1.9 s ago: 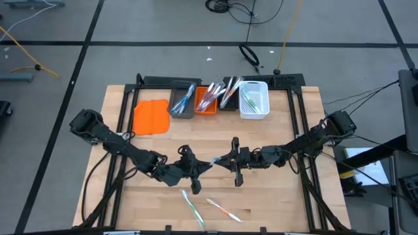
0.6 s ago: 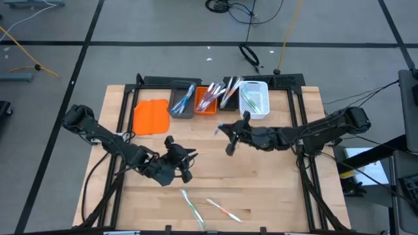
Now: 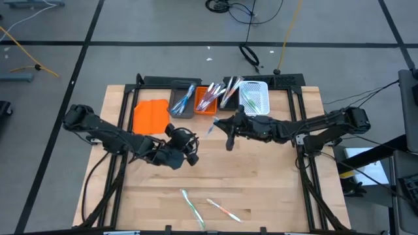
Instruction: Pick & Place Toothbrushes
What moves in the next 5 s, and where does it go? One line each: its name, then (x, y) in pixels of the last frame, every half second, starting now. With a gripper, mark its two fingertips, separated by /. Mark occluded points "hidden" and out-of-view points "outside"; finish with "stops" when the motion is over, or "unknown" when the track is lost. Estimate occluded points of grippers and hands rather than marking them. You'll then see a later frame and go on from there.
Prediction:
blue toothbrush: (212, 127) (211, 127) (211, 127) (208, 125) (198, 112) (188, 94) (184, 89) (179, 92) (180, 95) (181, 98) (182, 100)
robot's left gripper: (197, 134)/(199, 136) (200, 130)/(206, 138) (205, 127)/(211, 135) (209, 133)/(209, 133) (197, 122)/(197, 122) (186, 106)/(186, 106) (182, 100)/(182, 100) (175, 105)/(175, 105) (175, 104)/(177, 105) (173, 102)/(179, 105) (182, 125)/(185, 130)
robot's right gripper: (214, 122)/(215, 121) (213, 122)/(214, 121) (213, 123)/(213, 122) (213, 124)/(214, 123) (214, 129)/(216, 123) (215, 149)/(216, 142) (211, 157)/(212, 150) stops

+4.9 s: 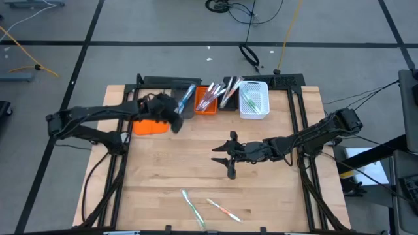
green toothbrush: (193, 209) (194, 209) (194, 209) (195, 207) (201, 198) (202, 192) (203, 168) (204, 159) (206, 155) (208, 152) (209, 150)
orange toothbrush: (224, 210) (224, 210) (224, 210) (225, 210) (229, 207) (234, 195) stops
robot's left gripper: (180, 114)/(184, 119) (182, 163)/(181, 171) (185, 193)/(182, 201) (186, 192)/(183, 200) (185, 190)/(184, 193) (185, 190)/(185, 190) (191, 173)/(191, 173) (190, 165)/(190, 165) (188, 163)/(188, 163) (191, 160)/(191, 160) (196, 157)/(196, 157)

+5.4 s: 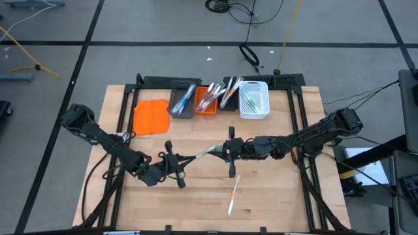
green toothbrush: (210, 150) (209, 148) (236, 117) (251, 104) stops
robot's left gripper: (196, 157)/(196, 157) (194, 153)/(197, 159) (194, 159)/(197, 168) (194, 162)/(196, 171) (195, 158)/(198, 167) stops
robot's right gripper: (208, 150)/(208, 150) (211, 148)/(211, 148) (234, 121)/(234, 121) (249, 102)/(249, 102) (261, 99)/(261, 99) (262, 102)/(262, 102) (259, 101)/(263, 99) (255, 104)/(262, 100) (242, 133)/(246, 128) (244, 170)/(246, 164) (240, 181)/(243, 174)

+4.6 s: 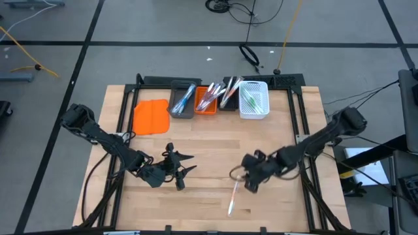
orange toothbrush: (234, 195) (234, 195) (233, 198) (232, 199) (231, 200) (232, 200) (234, 199) (233, 194) (222, 177) (213, 164) (212, 163)
robot's left gripper: (194, 157)/(197, 166) (194, 158)/(197, 167) (194, 158)/(197, 167) (194, 158)/(197, 167) (194, 158)/(197, 167) (194, 158)/(197, 167) (194, 158)/(197, 167) (194, 158)/(197, 167) (196, 159)/(199, 167) (202, 154)/(204, 163) (213, 157)/(213, 166)
robot's right gripper: (243, 176)/(245, 169) (240, 181)/(243, 175) (236, 183)/(239, 177) (229, 186)/(232, 180) (228, 186)/(231, 181) (227, 188)/(229, 182) (227, 187)/(227, 186) (222, 185)/(222, 185) (211, 169)/(211, 169) (211, 156)/(211, 156) (210, 154)/(210, 154)

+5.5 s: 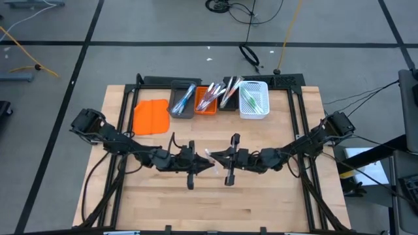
orange toothbrush: (212, 162) (209, 159) (211, 137) (221, 114) (230, 97) (232, 91) (231, 90) (230, 91) stops
robot's left gripper: (215, 164)/(215, 165) (211, 163)/(211, 163) (212, 143)/(212, 143) (219, 117)/(219, 118) (232, 106)/(232, 107) (229, 94)/(230, 94) (227, 95)/(227, 95) (227, 95)/(227, 95) (225, 95)/(227, 96) (225, 94)/(228, 96) (219, 108)/(222, 112)
robot's right gripper: (209, 154)/(209, 154) (212, 151)/(213, 149) (221, 167)/(223, 161) (227, 175)/(228, 169) (230, 180)/(230, 174) (231, 182)/(231, 176) (231, 182)/(231, 176) (232, 181)/(232, 176) (232, 181)/(232, 176) (232, 181)/(232, 176) (232, 177)/(232, 171)

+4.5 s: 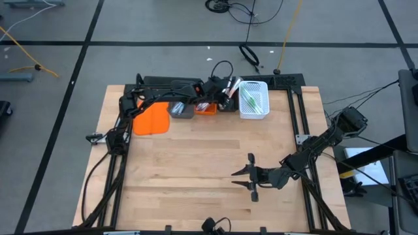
robot's left gripper: (225, 94)/(228, 96) (219, 108)/(222, 112) (193, 127)/(195, 132) (171, 137)/(173, 142) (167, 139)/(168, 144) stops
robot's right gripper: (232, 181)/(232, 176) (232, 177)/(232, 171) (247, 157)/(248, 151) (258, 147)/(259, 141) (263, 143)/(264, 138) (263, 144)/(264, 138) (265, 139)/(266, 134) (267, 125)/(269, 121) (261, 136)/(262, 132) stops

